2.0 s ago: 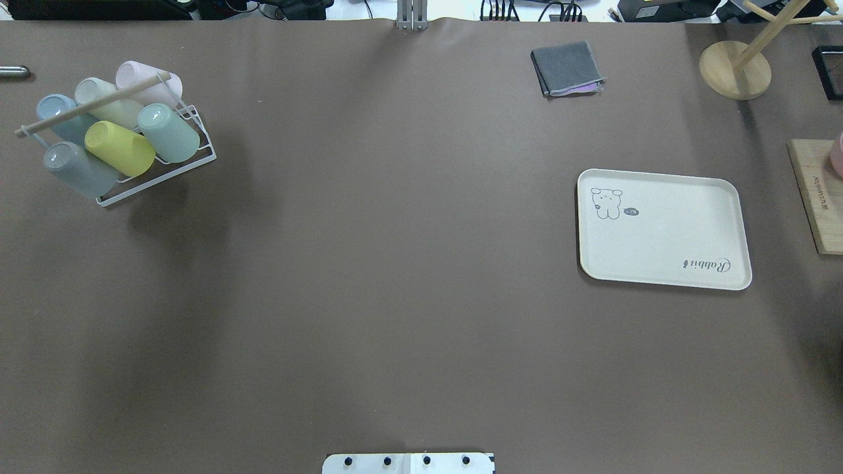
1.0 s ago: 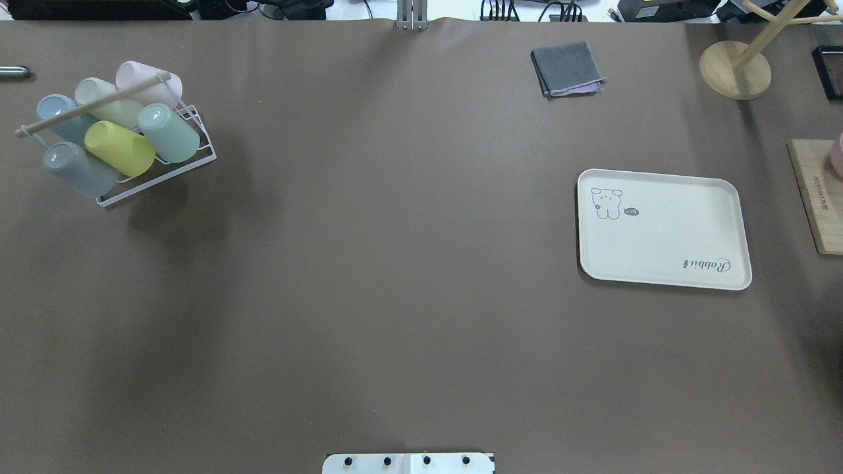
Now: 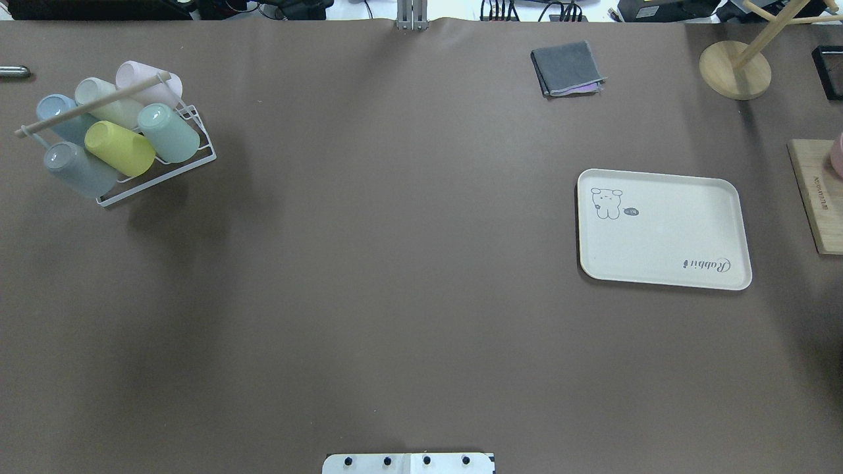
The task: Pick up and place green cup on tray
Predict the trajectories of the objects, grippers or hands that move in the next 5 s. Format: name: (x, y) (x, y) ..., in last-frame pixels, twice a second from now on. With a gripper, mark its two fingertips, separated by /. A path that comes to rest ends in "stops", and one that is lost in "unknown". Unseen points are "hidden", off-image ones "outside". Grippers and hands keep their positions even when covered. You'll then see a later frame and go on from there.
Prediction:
robot's left gripper: outside outside outside outside outside outside (71, 41)/(56, 102) (139, 96)/(105, 143) (156, 113)/(113, 150) (173, 103)/(122, 133) (181, 110)/(131, 136)
robot's right gripper: outside outside outside outside outside outside outside (794, 219)/outside (748, 230)/(794, 229) (740, 237)/(779, 236) (737, 239)/(764, 238)

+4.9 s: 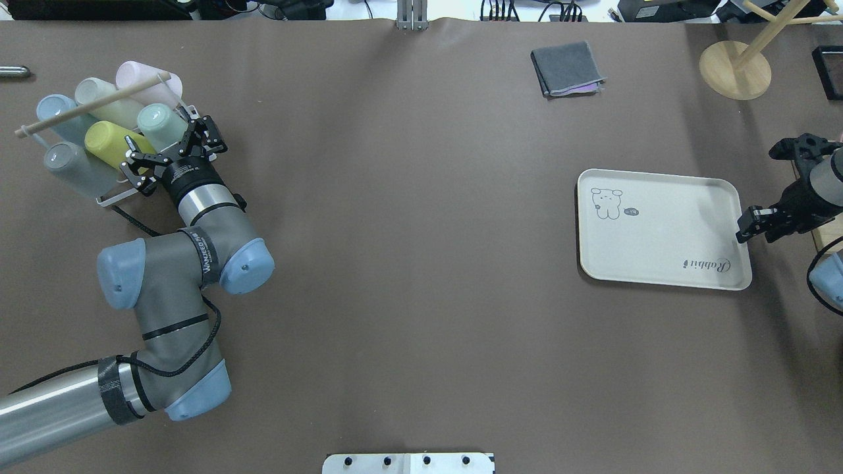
white rabbit tray: (664, 229) (664, 230) (665, 237) (647, 236) (594, 214) (522, 201) (471, 220) (437, 239) (403, 257) stops
robot's left gripper: (180, 109)/(130, 136) (182, 113)/(133, 138) (181, 116)/(133, 140) (180, 117)/(133, 141) (181, 114)/(134, 138) (185, 108)/(139, 131) (186, 110)/(140, 133) (188, 110)/(142, 133) (187, 111)/(142, 133) (180, 110)/(146, 127) (180, 108)/(146, 124)
robot's right gripper: (738, 239)/(766, 238) (733, 236)/(757, 235) (741, 237)/(744, 237) (727, 229)/(729, 229) (679, 199)/(681, 199) (602, 196)/(604, 196) (532, 223)/(534, 224) (496, 243)/(498, 243) (486, 254)/(488, 254) stops

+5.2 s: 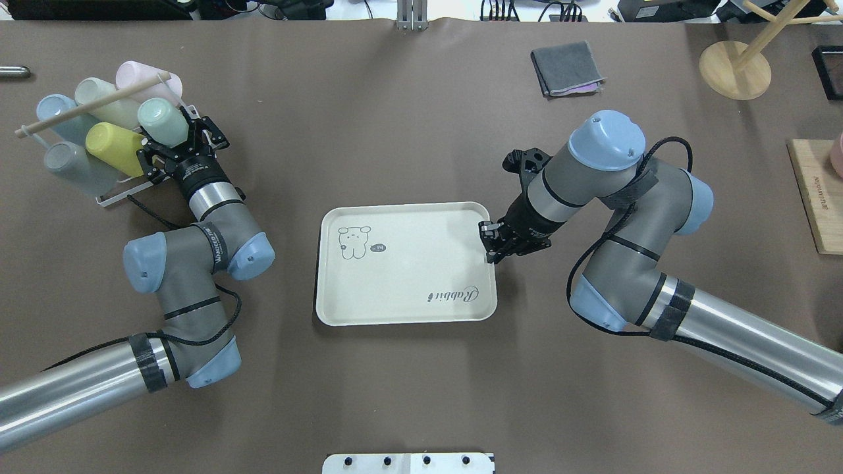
green cup: (165, 125) (161, 118) (155, 112) (150, 110) (142, 104) (137, 94) (157, 89) (176, 84) (205, 88) (260, 118) (314, 151)
robot's left gripper: (179, 106)/(145, 122) (179, 100)/(143, 115) (177, 98)/(139, 111) (171, 96)/(133, 109) (165, 90)/(125, 103) (159, 81)/(117, 93) (159, 76)/(118, 87) (188, 69)/(148, 82) (235, 73)/(203, 91) (283, 98)/(267, 125) (325, 124)/(325, 161)
robot's right gripper: (492, 260)/(494, 260) (491, 259)/(494, 259) (487, 260)/(495, 261) (503, 231)/(545, 238) (625, 199)/(672, 201) (837, 213)/outside outside outside outside stops

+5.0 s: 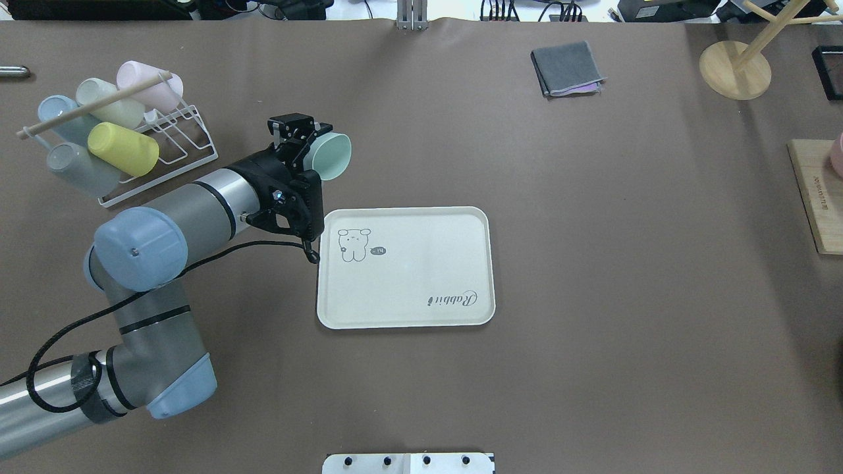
green cup: (316, 153) (371, 180) (410, 204) (407, 218) (404, 232) (402, 241) (403, 243) (403, 244) (403, 247) (402, 250) (402, 254)
robot's left gripper: (328, 126)/(328, 163) (381, 164)/(396, 200) (418, 186)/(435, 217) (416, 195)/(431, 227) (409, 214)/(422, 245) (413, 225)/(426, 256) (412, 227)/(425, 258) (412, 229)/(424, 259) (413, 232)/(424, 263) (413, 233)/(424, 265) (405, 228)/(420, 273)

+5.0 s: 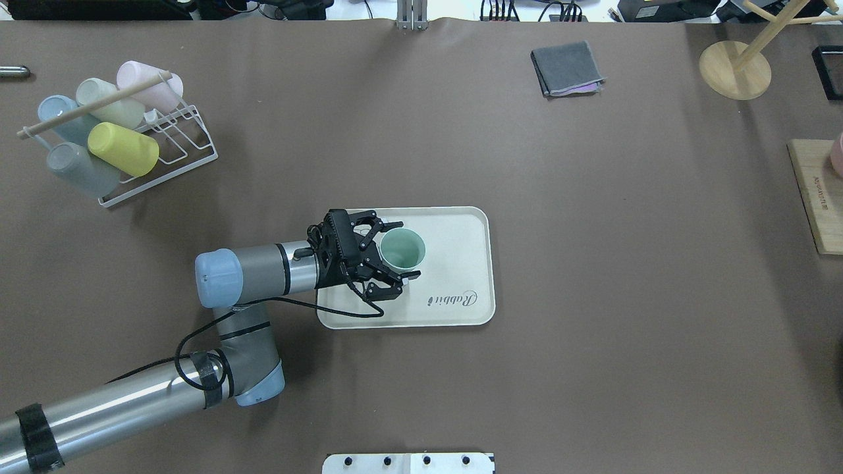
robot's left gripper: (405, 228)/(420, 273) (398, 228)/(414, 274) (398, 226)/(414, 273) (407, 203)/(427, 251) (372, 153)/(394, 199) (301, 112)/(326, 157) (243, 81)/(271, 127) (191, 29)/(230, 78) (76, 41)/(125, 76) outside outside

